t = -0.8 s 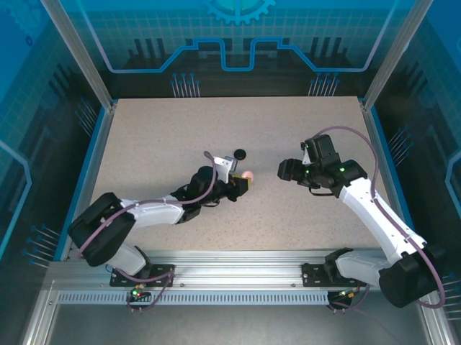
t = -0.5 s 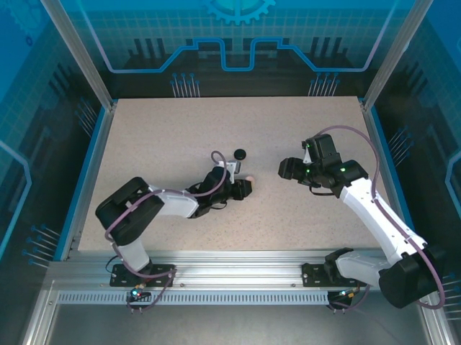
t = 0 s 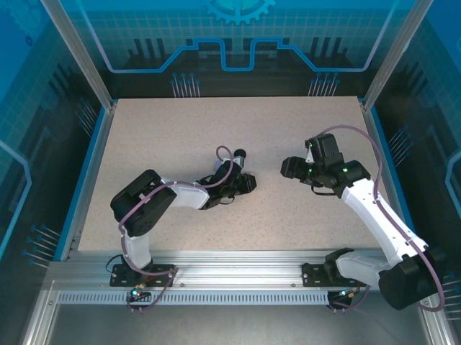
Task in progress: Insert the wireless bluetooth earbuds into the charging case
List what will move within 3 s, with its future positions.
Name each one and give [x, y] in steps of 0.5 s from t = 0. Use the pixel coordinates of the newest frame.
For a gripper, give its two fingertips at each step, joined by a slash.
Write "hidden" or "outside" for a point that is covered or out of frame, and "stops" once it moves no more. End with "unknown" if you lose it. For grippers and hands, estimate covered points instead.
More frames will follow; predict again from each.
robot's left gripper: [250, 182]/[254, 182] [238, 184]/[253, 181] [204, 166]/[227, 165] [167, 155]/[195, 158] [144, 161]/[173, 161] [147, 167]/[173, 167] [152, 166]/[176, 167]
robot's right gripper: [285, 168]/[302, 174] [287, 164]/[304, 170] [288, 163]/[309, 169] [301, 156]/[328, 163] [321, 161]/[350, 167] [315, 161]/[341, 164] [301, 163]/[326, 162]

